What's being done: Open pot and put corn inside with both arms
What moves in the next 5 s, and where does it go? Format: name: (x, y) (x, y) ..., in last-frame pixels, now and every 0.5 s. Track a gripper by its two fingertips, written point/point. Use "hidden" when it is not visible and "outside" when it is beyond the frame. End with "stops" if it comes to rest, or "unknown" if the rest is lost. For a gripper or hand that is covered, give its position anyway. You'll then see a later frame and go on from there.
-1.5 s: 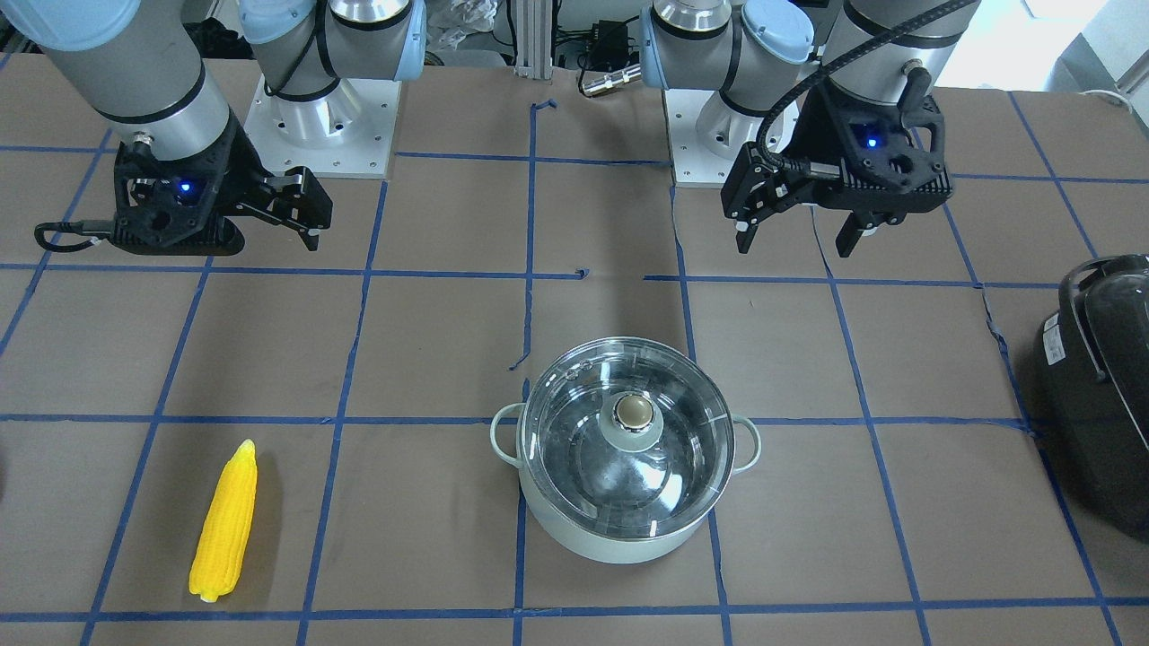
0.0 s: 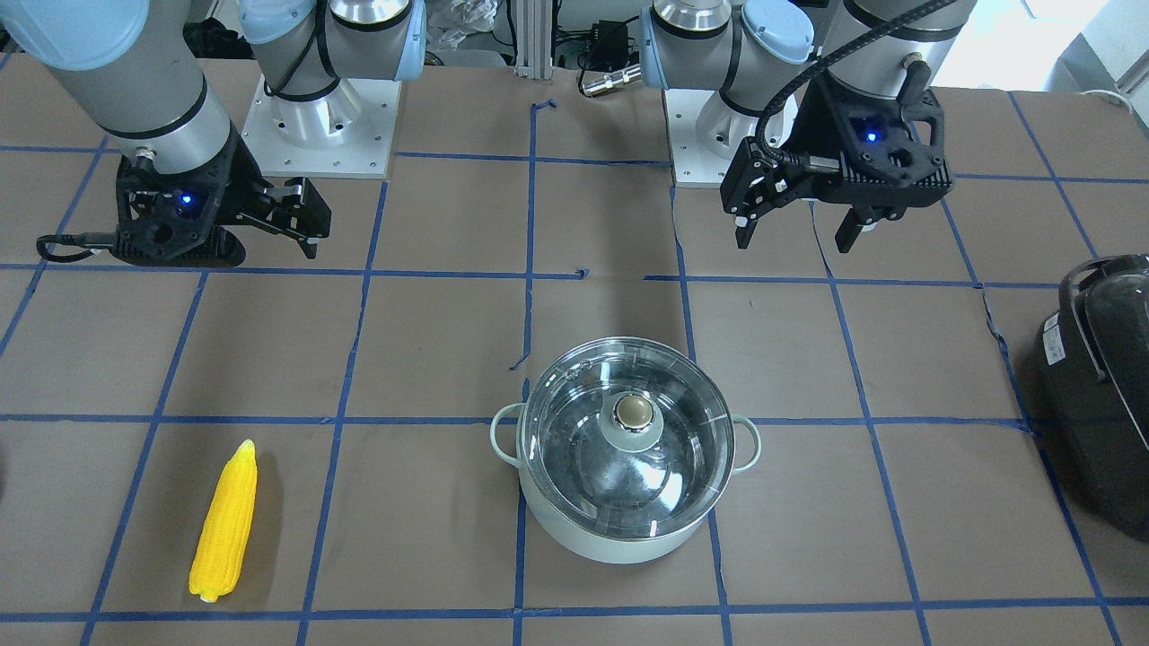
yellow corn cob: (224, 520) (224, 520) (224, 520) (224, 520) (224, 520) (224, 520) (224, 520) (224, 520) (222, 520) (224, 528) (278, 524)
glass pot lid: (627, 434) (627, 434) (627, 434) (627, 434) (627, 434) (627, 434) (627, 434) (627, 434) (629, 434) (638, 448) (717, 469)
robot's left gripper: (834, 248)/(744, 245) (834, 243)/(743, 239) (834, 242)/(744, 238) (833, 241)/(742, 237) (832, 255)/(743, 253) (782, 339)/(697, 340) (700, 411)/(620, 415) (678, 421)/(600, 424) (666, 422)/(608, 424) (657, 423)/(615, 424) (727, 455)/(680, 456)
robot's right gripper: (311, 250)/(222, 249) (311, 252)/(223, 251) (305, 259)/(217, 257) (293, 301)/(202, 299) (292, 364)/(203, 361) (276, 447)/(191, 442) (258, 515)/(178, 507) (263, 537)/(187, 530) (249, 539)/(190, 532) (242, 546)/(209, 541) (274, 549)/(237, 548)

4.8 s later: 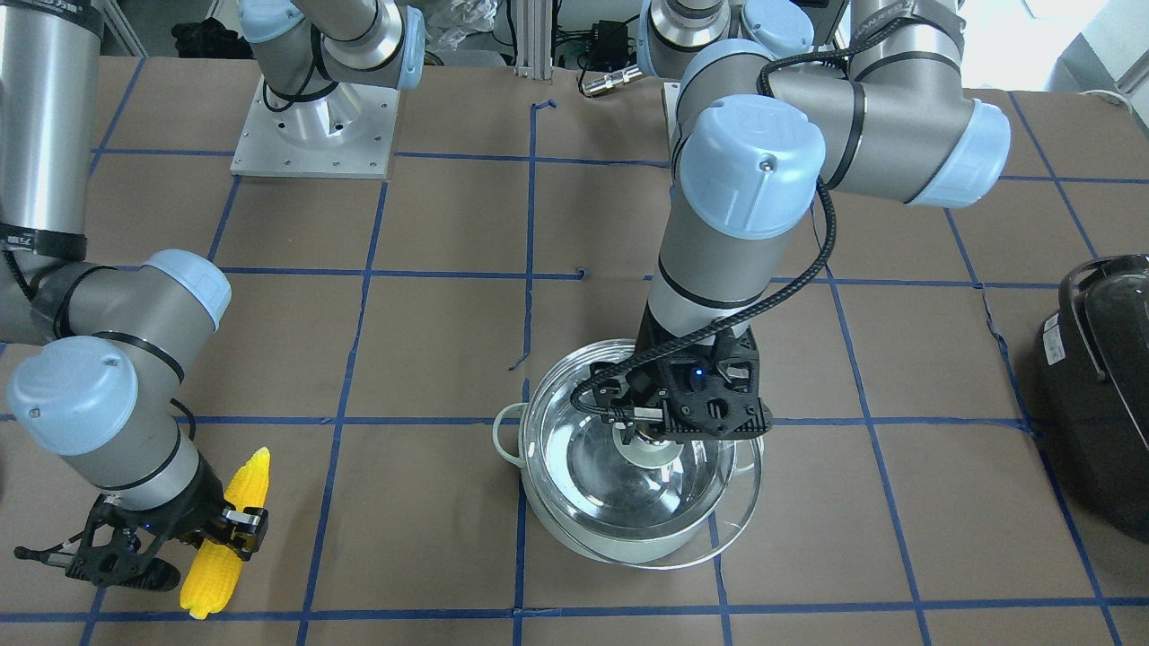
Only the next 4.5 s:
yellow corn cob: (226, 533) (352, 510) (542, 444) (599, 438) (623, 446) (639, 452) stops
glass pot lid: (644, 458) (820, 485) (885, 466) (889, 451) (880, 439) (874, 431) stops
robot's left gripper: (674, 435)/(628, 436) (849, 472)/(803, 472) (924, 458)/(885, 455) (910, 432)/(875, 431) (905, 419)/(871, 420) (927, 408)/(859, 407) (894, 341)/(812, 340) (801, 265)/(711, 264) (783, 246)/(694, 242) (790, 254)/(700, 250)
robot's right gripper: (246, 552)/(211, 546) (365, 528)/(329, 531) (550, 460)/(516, 465) (650, 436)/(620, 444) (662, 421)/(598, 437) (602, 414)/(517, 428) (406, 423)/(316, 426) (265, 357)/(173, 352) (284, 277)/(190, 270) (317, 233)/(224, 230)

